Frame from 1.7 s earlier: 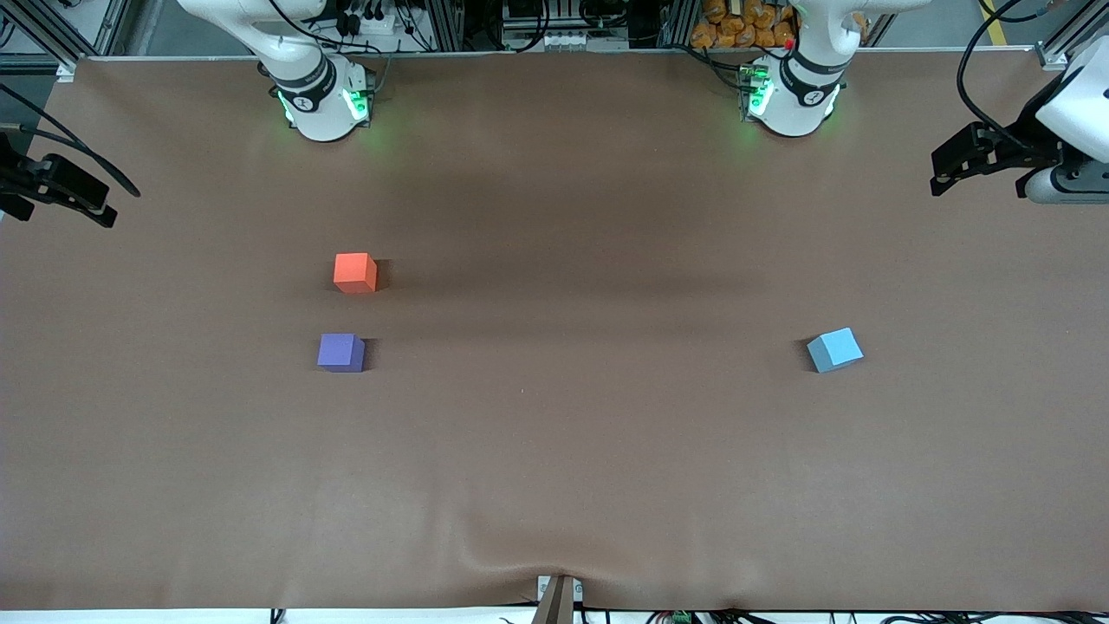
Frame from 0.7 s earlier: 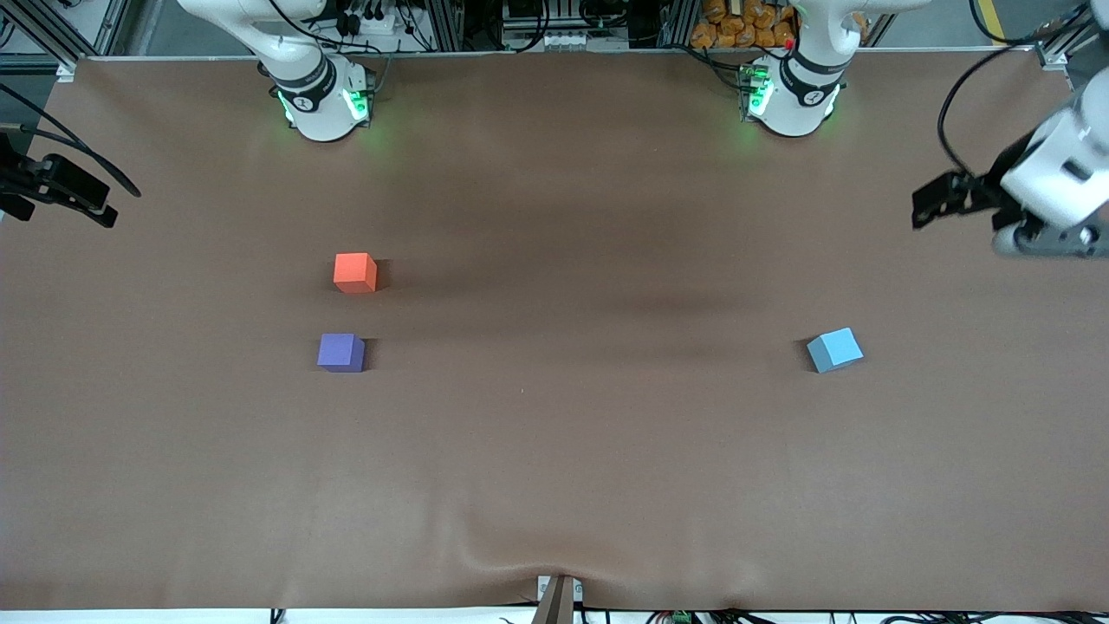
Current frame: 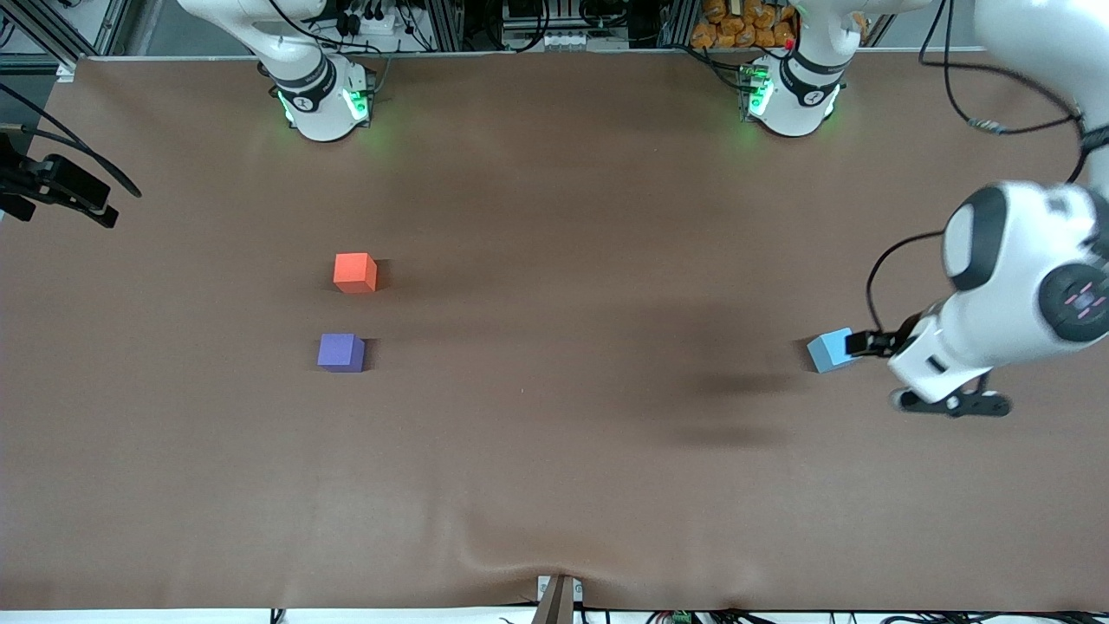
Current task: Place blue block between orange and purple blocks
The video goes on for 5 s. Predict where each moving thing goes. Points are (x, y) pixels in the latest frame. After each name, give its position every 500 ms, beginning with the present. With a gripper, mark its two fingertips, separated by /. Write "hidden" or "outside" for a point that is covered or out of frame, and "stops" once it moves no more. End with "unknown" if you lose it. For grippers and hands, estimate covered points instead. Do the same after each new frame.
light blue block: (835, 350) (835, 350) (835, 350) (835, 350) (835, 350) (836, 352) (806, 358) (705, 332) hidden hidden hidden
robot's left gripper: (855, 351)/(915, 353) (826, 374)/(878, 376) (822, 358)/(870, 355) (817, 352)/(863, 347) (819, 349)/(863, 344) (822, 350)/(856, 345) (810, 358)/(838, 357) (688, 326)/(716, 324) (568, 274)/(595, 271) (533, 272)/(558, 268) (517, 279)/(562, 276)

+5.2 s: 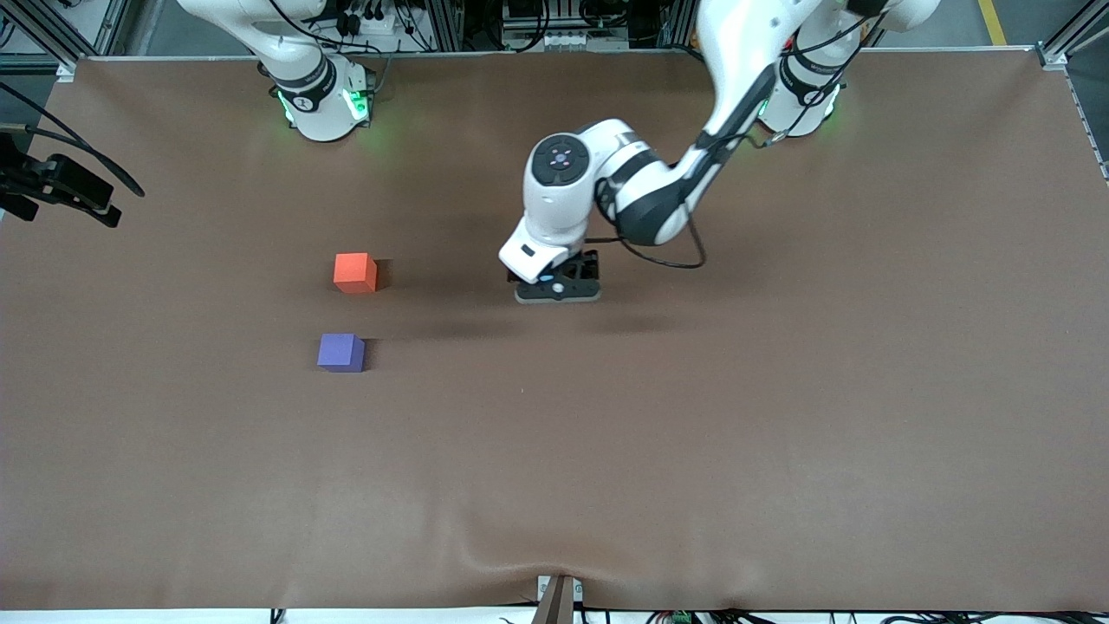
light blue block: hidden (544, 276) (544, 276) (544, 276) (544, 276) (544, 276) hidden hidden hidden hidden (329, 300)
robot's left gripper: (526, 284)/(575, 282) (628, 331)/(683, 331) (777, 339)/(837, 341) (847, 286)/(913, 285) (865, 230)/(932, 227) (911, 222)/(984, 232) (915, 222)/(990, 231) (916, 222)/(991, 230) (908, 215)/(982, 222) (913, 210)/(989, 214) (909, 209)/(983, 210)
robot's right gripper: (37, 214)/(114, 220) (80, 241)/(154, 244) (223, 299)/(287, 291) (348, 326)/(405, 320) (458, 300)/(508, 298) (509, 276)/(554, 274) (521, 274)/(567, 270) (522, 273)/(566, 267) (527, 283)/(554, 279) (432, 296)/(461, 297) (306, 299)/(334, 300)

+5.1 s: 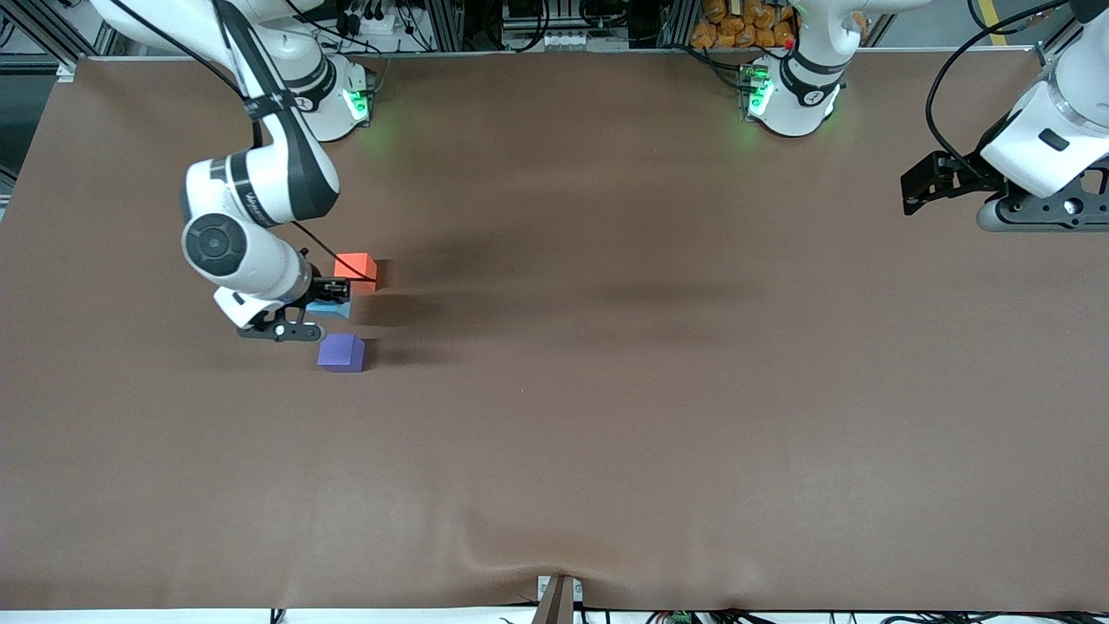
light blue block: (329, 300) (338, 301) (344, 304) (347, 308) stops
robot's right gripper: (311, 297)/(339, 298) (322, 296)/(348, 297) (327, 301)/(353, 301) (330, 305)/(356, 305) (335, 310)/(360, 310) (336, 311)/(361, 312) (335, 313)/(360, 313) (313, 310)/(358, 312) (238, 314)/(294, 319) (111, 278)/(176, 289) (27, 216)/(96, 233)

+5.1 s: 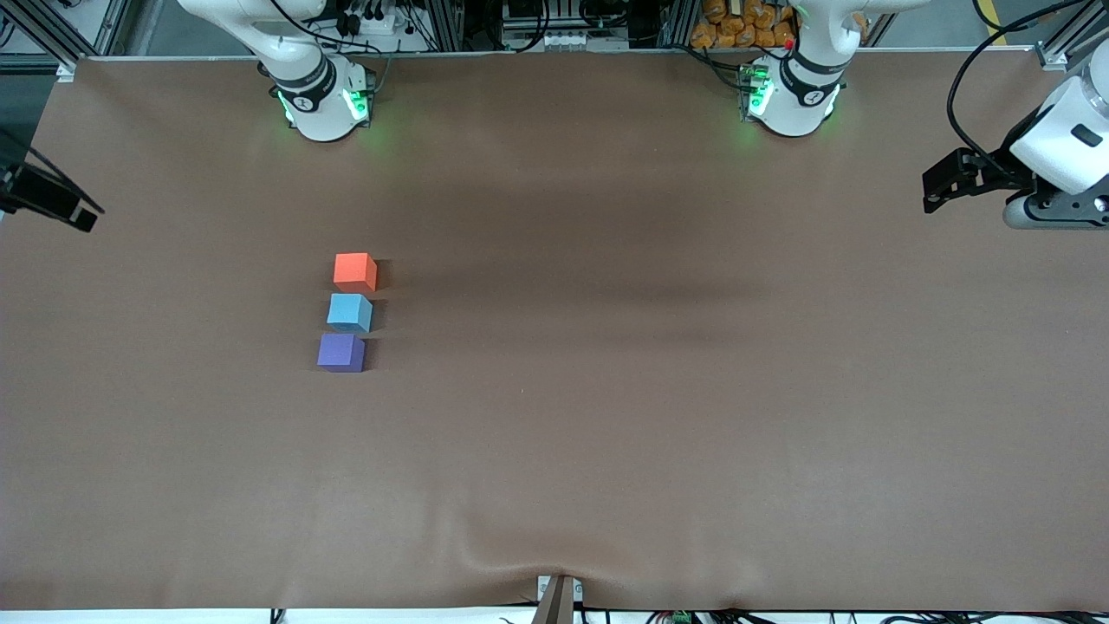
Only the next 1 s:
robot's right gripper: (22, 209)/(91, 226) (50, 190)/(117, 203) (41, 189)/(115, 195)

